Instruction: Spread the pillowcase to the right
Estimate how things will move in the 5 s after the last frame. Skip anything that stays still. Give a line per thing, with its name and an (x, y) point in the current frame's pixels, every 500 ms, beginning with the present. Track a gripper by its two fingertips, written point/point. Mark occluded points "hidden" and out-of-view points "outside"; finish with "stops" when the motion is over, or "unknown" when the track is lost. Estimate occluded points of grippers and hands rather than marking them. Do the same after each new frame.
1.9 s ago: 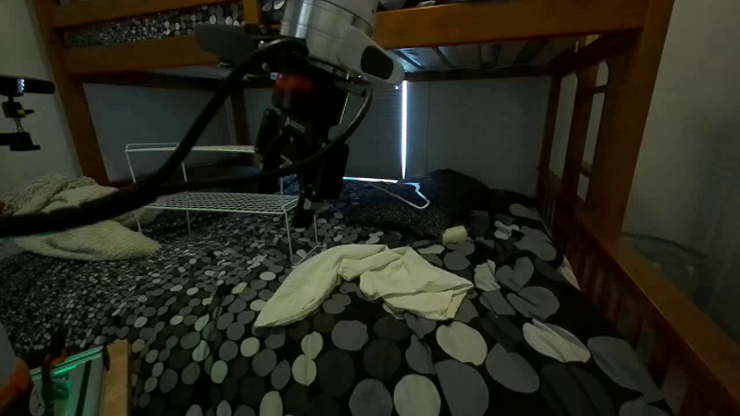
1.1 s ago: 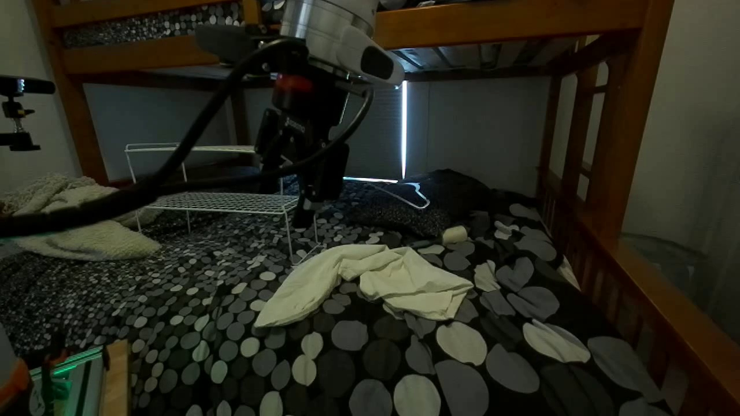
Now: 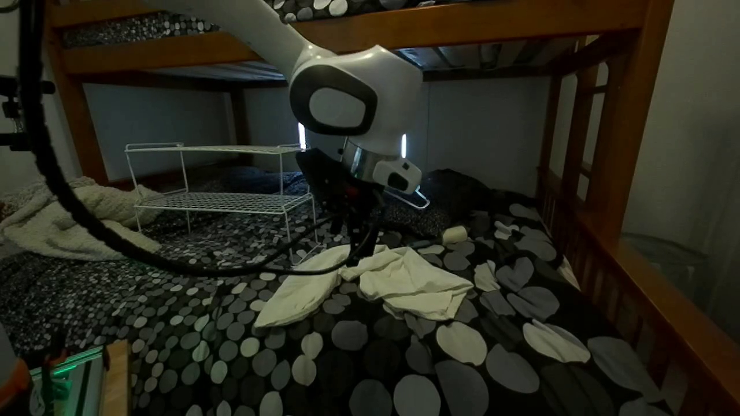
gripper: (350, 264)/(334, 234) (353, 283)/(337, 255) (356, 282)/(339, 254) (353, 295)/(341, 264) (365, 302)/(353, 271) (372, 299)/(361, 272) (371, 300)/(362, 279) (375, 305)/(367, 286) (376, 297)/(369, 283) (365, 292)/(360, 278) (363, 286)/(363, 285)

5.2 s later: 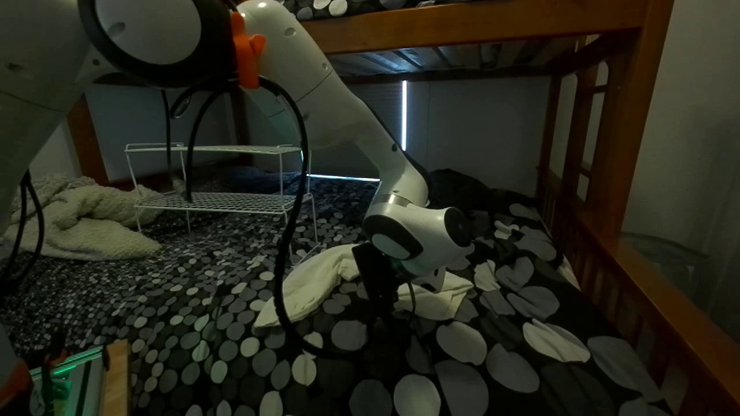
white pillowcase: (365, 281) (365, 281) (368, 283) (374, 287) (383, 293) (396, 301) (412, 314) (420, 321) stops
gripper: (367, 288)/(366, 287) (390, 289)/(390, 288) (453, 285)/(452, 284) (503, 280)/(502, 279) (522, 278)/(521, 278) (596, 317)/(594, 316) (613, 332)/(598, 327) (604, 308)/(558, 297) (523, 277)/(480, 268) (498, 245)/(454, 247) (472, 214)/(423, 222)

